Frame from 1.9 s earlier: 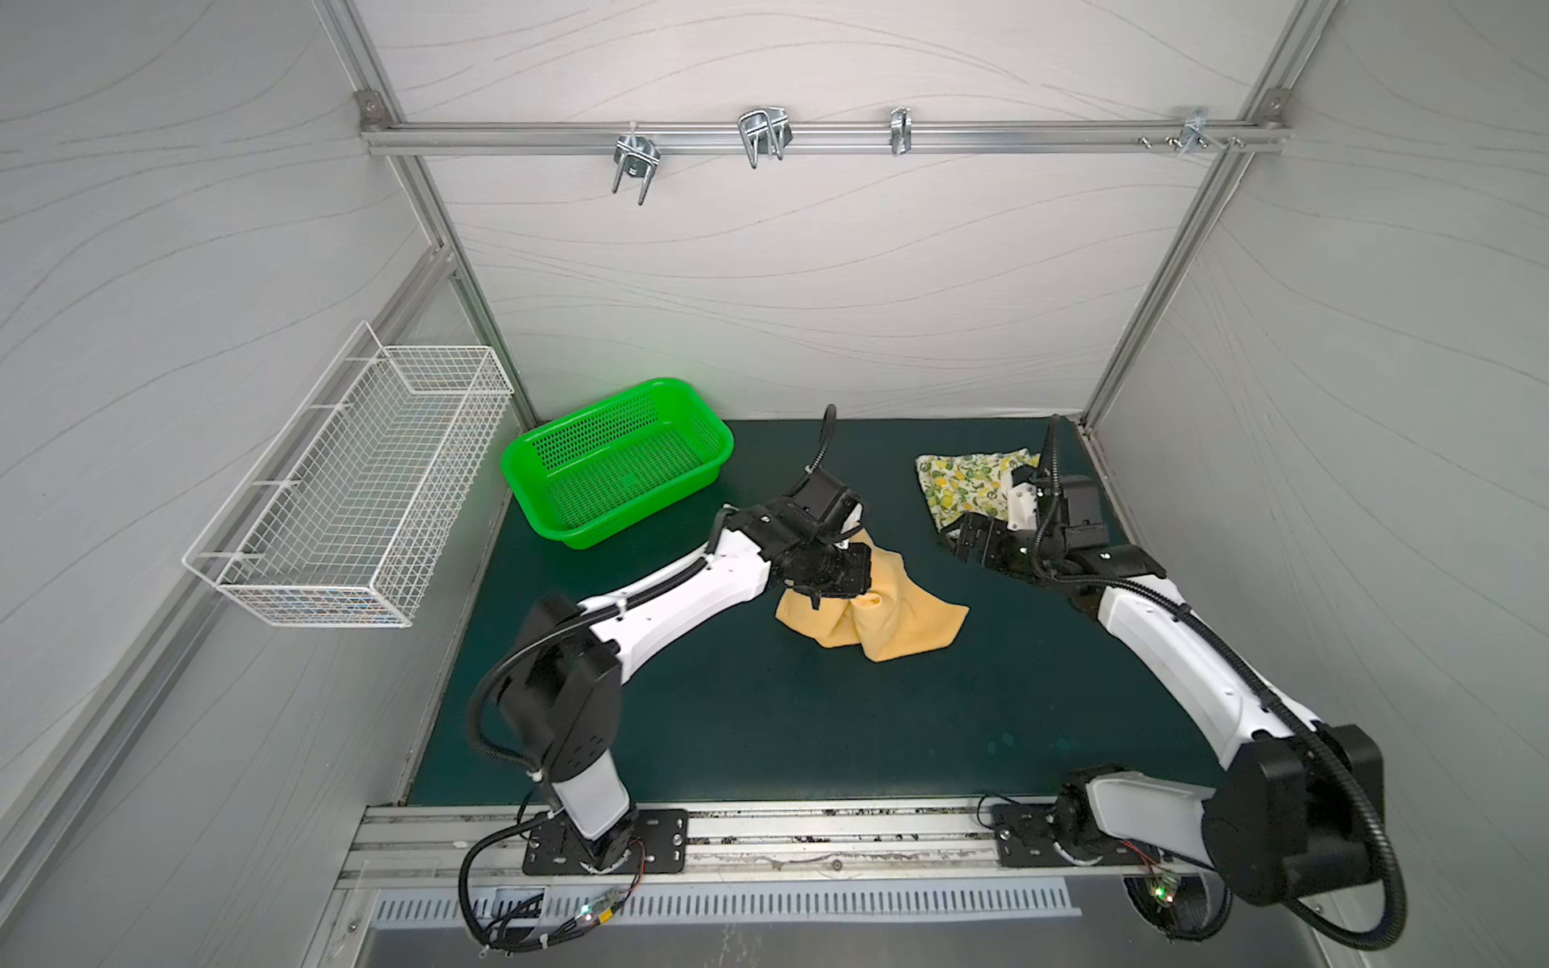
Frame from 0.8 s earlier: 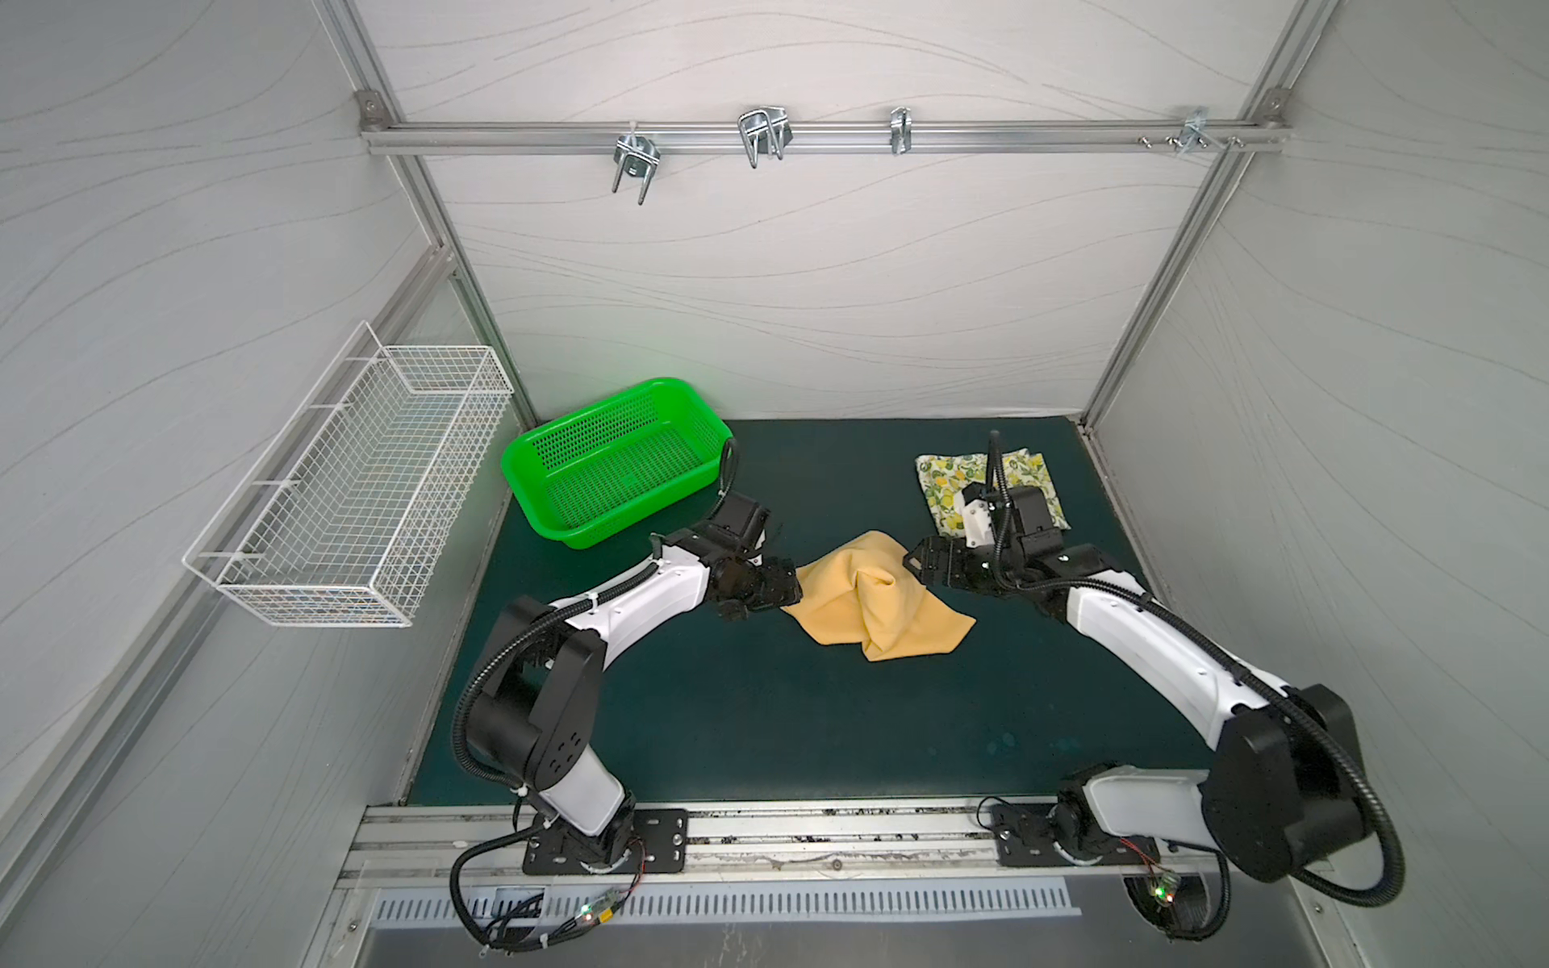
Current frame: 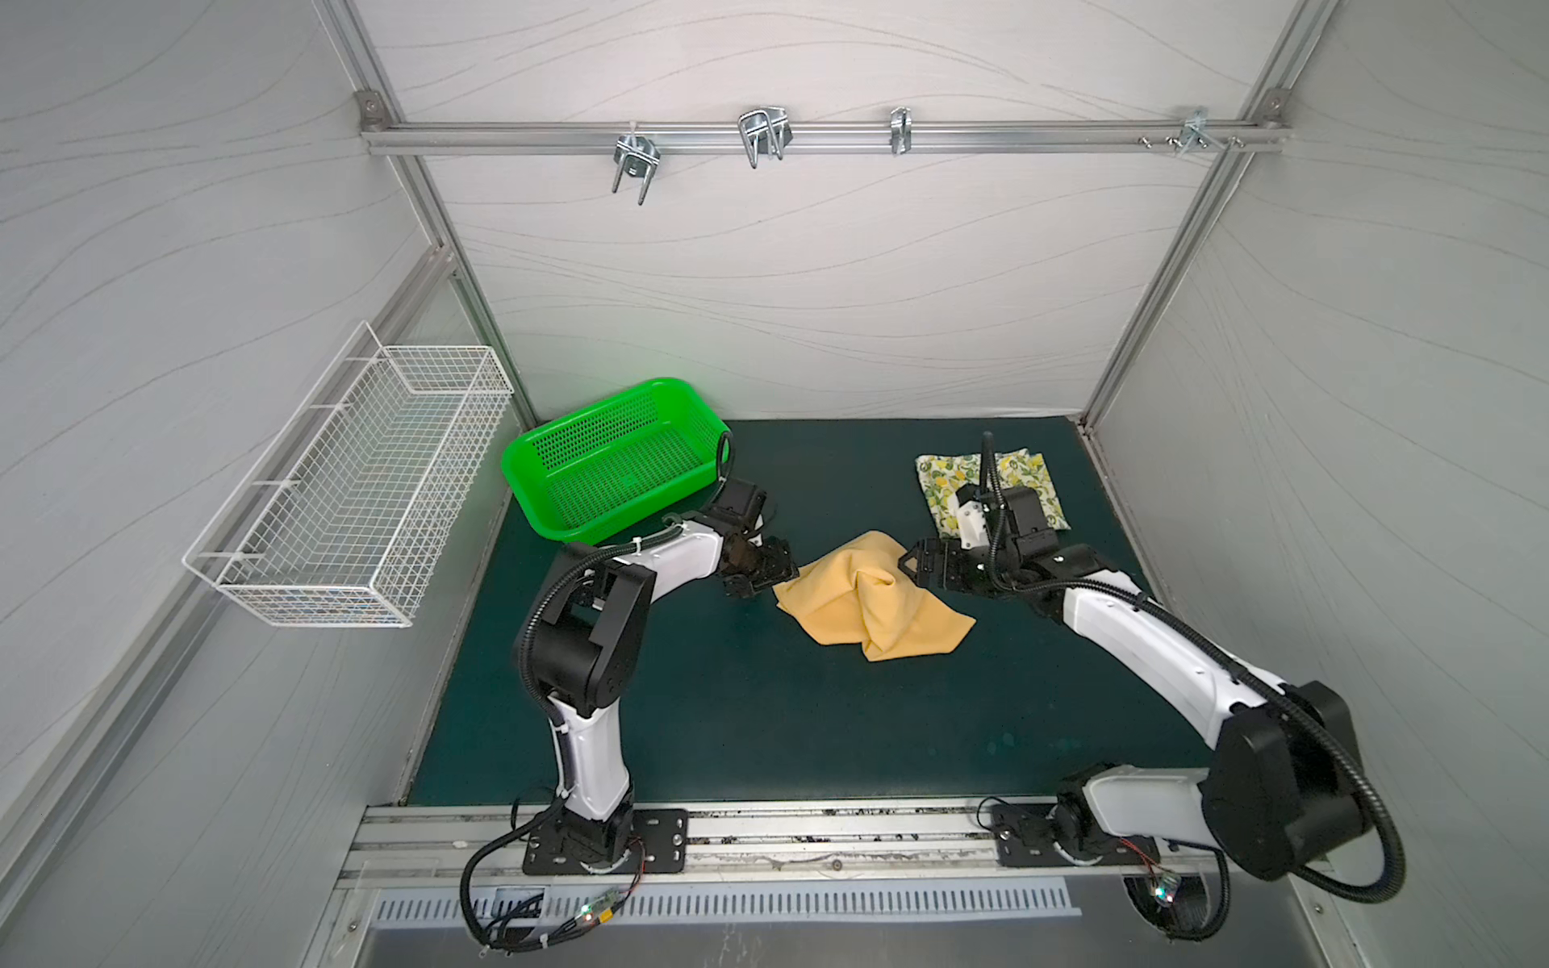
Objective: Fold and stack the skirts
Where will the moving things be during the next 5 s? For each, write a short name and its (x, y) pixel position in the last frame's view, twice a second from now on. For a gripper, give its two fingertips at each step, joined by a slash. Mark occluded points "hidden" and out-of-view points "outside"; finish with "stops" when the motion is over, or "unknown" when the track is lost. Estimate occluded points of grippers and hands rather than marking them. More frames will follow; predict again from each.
yellow-orange skirt: (871, 600) (871, 600) (871, 600) (871, 600) (852, 576) (775, 554) (770, 554) (750, 552) (743, 556) (741, 563) (743, 571)
robot's left gripper: (764, 588)/(799, 575) (764, 593)/(791, 585) (777, 583)/(792, 579) (778, 574)/(780, 573) (758, 465)/(759, 464) (726, 428)/(728, 428) (719, 408)/(720, 408) (715, 416)/(717, 416) (696, 428)/(698, 428) (695, 447)/(697, 447) (713, 468)/(715, 467)
robot's right gripper: (900, 564)/(948, 571) (899, 563)/(947, 570) (897, 562)/(945, 569) (897, 563)/(945, 570) (897, 568)/(944, 575) (891, 565)/(937, 571) (824, 619)/(868, 607) (762, 667)/(808, 640) (759, 673)/(798, 648) (783, 652)/(788, 649) (838, 666)/(839, 666)

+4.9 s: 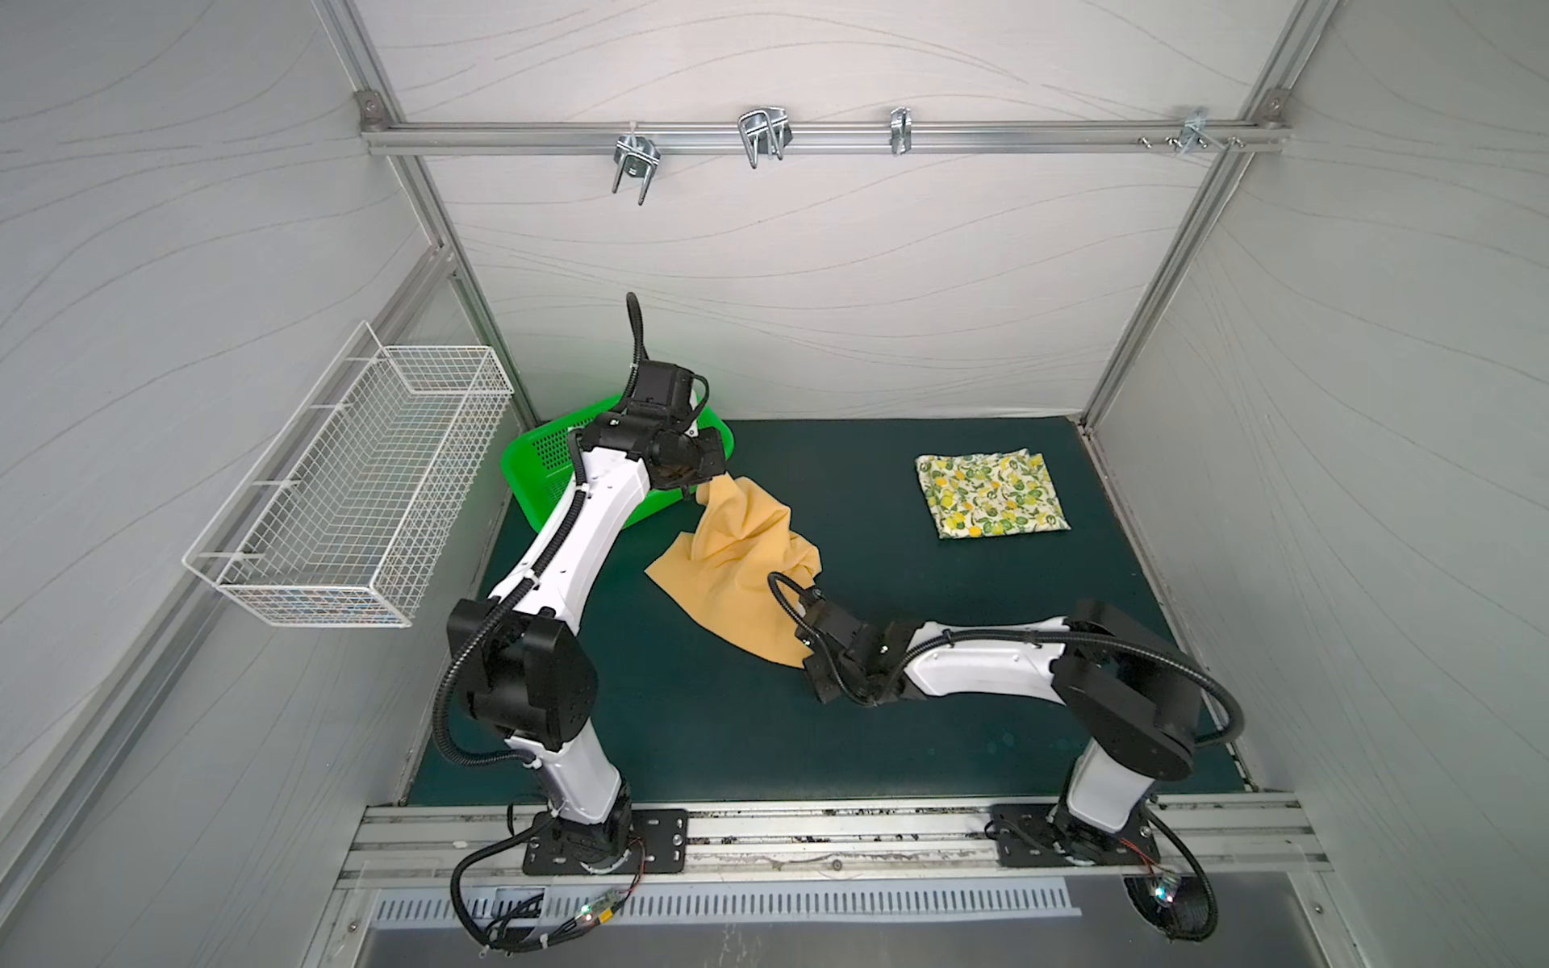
yellow-orange skirt: (743, 571) (743, 571) (743, 571) (756, 574) (806, 577) (846, 588) stops
robot's left gripper: (711, 466)/(713, 465) (714, 468)/(716, 468) (711, 468)/(712, 468) (709, 468)/(711, 467) (707, 492)/(709, 491) (696, 515)/(697, 515) (697, 524)/(699, 523) (702, 512)/(703, 511) (702, 503)/(704, 502) stops
robot's right gripper: (821, 663)/(822, 662) (810, 667)/(862, 642) (781, 661)/(826, 644) (817, 644)/(819, 644) (924, 571)/(926, 572) (970, 546)/(1003, 560) (865, 613)/(917, 602) (828, 714)/(867, 678) (829, 723)/(854, 697) (825, 706)/(836, 696) (833, 703)/(834, 702)

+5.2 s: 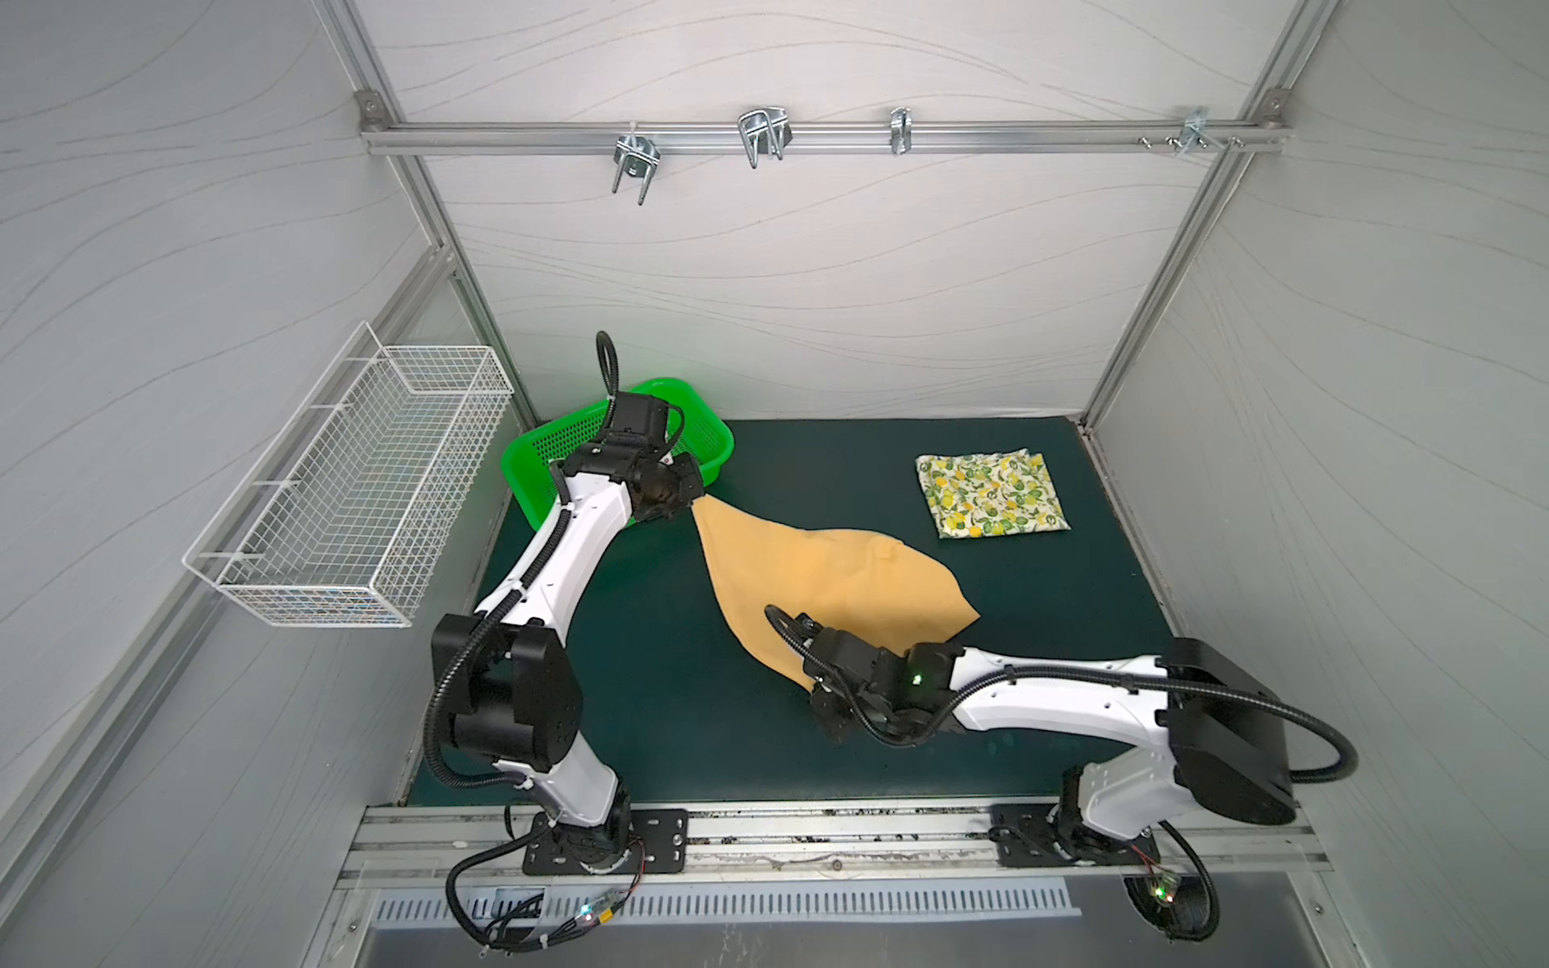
yellow-orange skirt: (828, 595) (738, 598) (724, 576) (789, 574) (842, 578) stops
robot's left gripper: (687, 494)/(688, 493) (641, 440)/(643, 439) (703, 378)/(705, 377) (795, 421)/(797, 420) (814, 442)/(846, 428) (747, 478)/(790, 460) (677, 573)/(719, 544) (681, 579)/(715, 554) (678, 569)/(706, 553) (689, 560)/(704, 553) (696, 557)/(697, 556)
robot's right gripper: (816, 696)/(817, 694) (759, 681)/(760, 680) (832, 591)/(833, 591) (923, 570)/(924, 571) (979, 570)/(979, 571) (973, 569)/(1002, 597) (903, 580)/(953, 584) (863, 631)/(915, 623) (860, 631)/(912, 624) (852, 637)/(904, 627) (835, 663)/(886, 644)

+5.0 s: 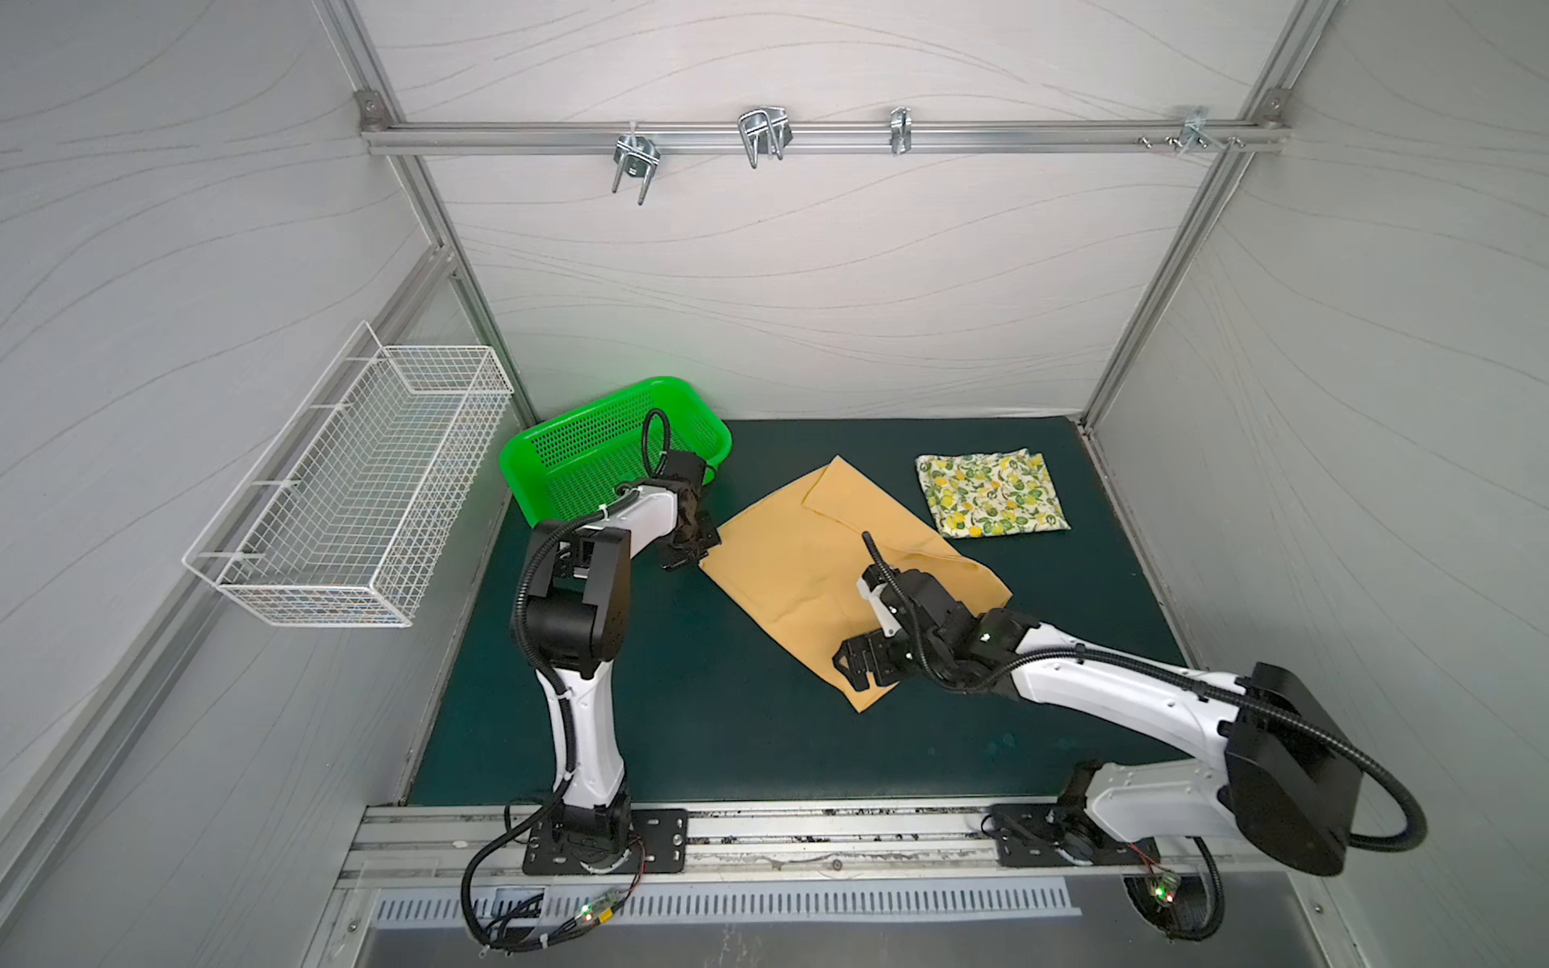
yellow-orange skirt: (849, 578) (846, 575) (840, 571) (830, 569) (787, 571) (712, 576) (780, 542) (824, 533) (783, 606) (791, 616) (798, 601)
robot's left gripper: (696, 557)/(697, 556) (698, 528)/(699, 527) (696, 519)/(697, 519) (688, 503)/(689, 502) (666, 488)/(667, 487) (680, 439)/(681, 438) (756, 337)/(757, 336) (702, 474)/(704, 473) (645, 548)/(646, 547) (652, 553)/(654, 552) (721, 485)/(722, 484)
robot's right gripper: (835, 663)/(886, 644) (814, 717)/(854, 686) (817, 703)/(840, 686) (822, 694)/(824, 692) (787, 686)/(789, 685) (822, 601)/(823, 601) (905, 453)/(907, 452) (873, 605)/(875, 604) (819, 713)/(820, 712) (834, 737)/(835, 736) (866, 663)/(868, 663)

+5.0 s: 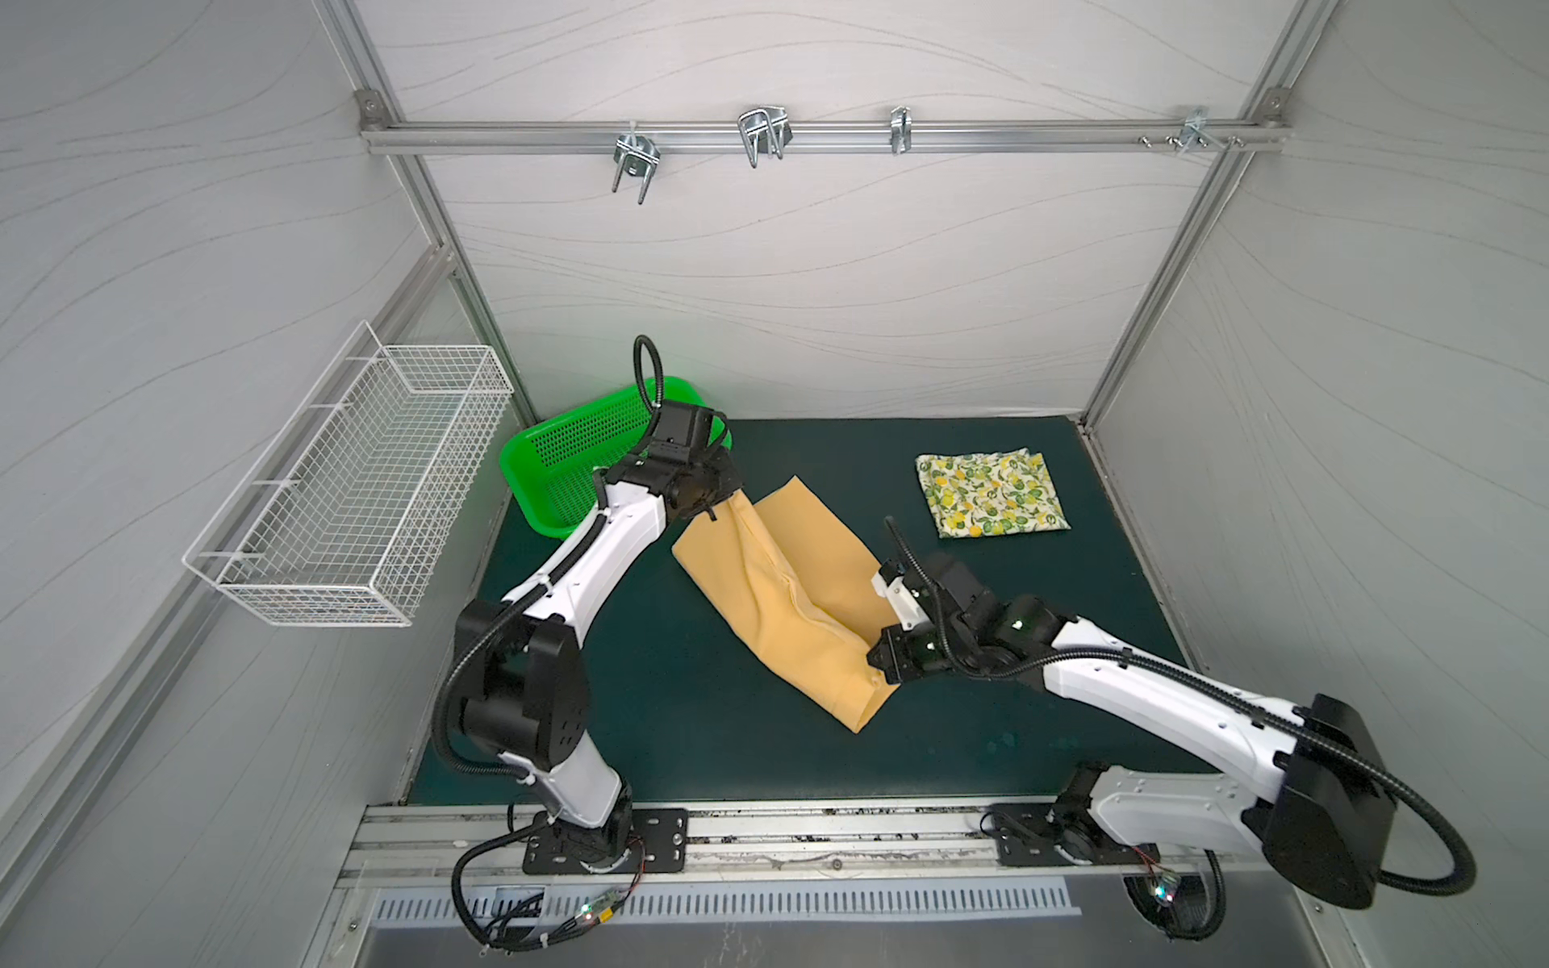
yellow-orange skirt: (799, 600) (808, 588) (814, 583) stops
robot's left gripper: (724, 482)/(726, 481) (766, 460)/(767, 459) (788, 474)/(789, 474) (796, 466)/(797, 465) (796, 483)/(820, 468) (792, 493)/(817, 478) (785, 484)/(812, 470) (787, 483)/(813, 470) (791, 495)/(816, 482) (800, 492)/(809, 487) (804, 491)/(805, 490)
robot's right gripper: (869, 661)/(870, 660) (895, 636)/(896, 636) (906, 641)/(908, 641) (908, 635)/(910, 635) (911, 625)/(912, 625) (924, 615)/(934, 618) (920, 592)/(970, 604) (906, 610)/(955, 618) (899, 621)/(941, 625) stops

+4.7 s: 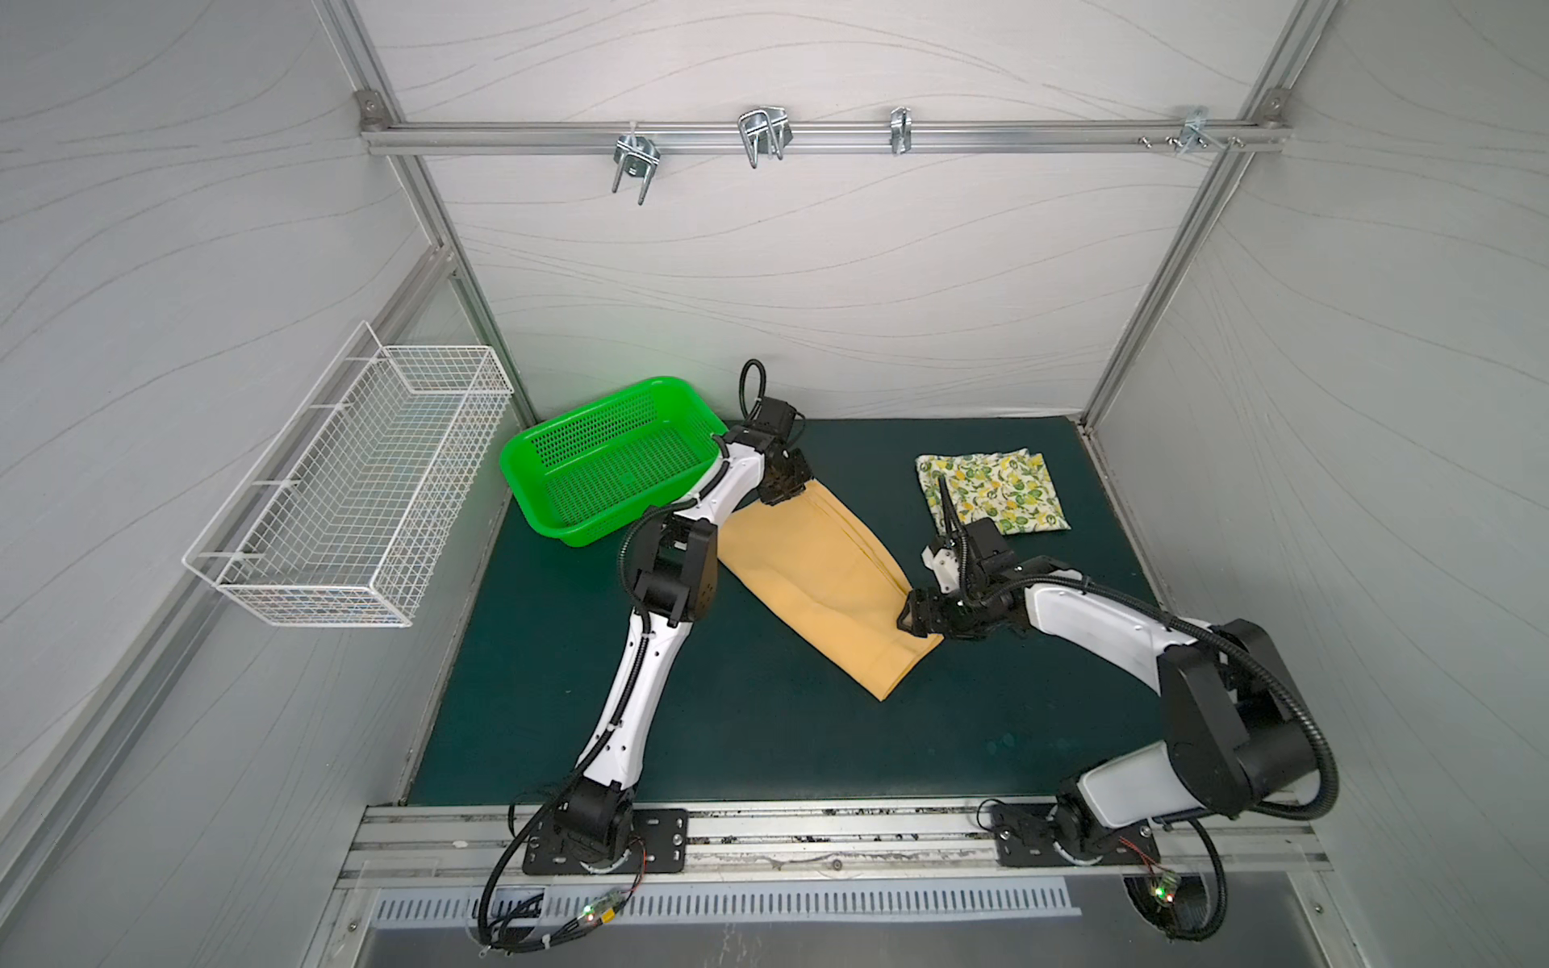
robot's left gripper: (803, 491)/(806, 489) (803, 488)/(804, 488) (818, 470)/(819, 470) (833, 476)/(837, 473) (814, 492)/(841, 473) (784, 477)/(818, 452) (767, 501)/(804, 473) (759, 506)/(796, 477) (755, 513)/(793, 483) (747, 517)/(786, 486) (746, 532)/(784, 502)
robot's right gripper: (898, 625)/(935, 628) (907, 628)/(928, 629) (917, 634)/(926, 634) (921, 638)/(927, 638) (937, 626)/(941, 626) (922, 624)/(946, 628) (919, 634)/(931, 637) (925, 626)/(926, 626) (933, 627)/(935, 627) (938, 627)/(940, 627) (939, 612)/(942, 613)

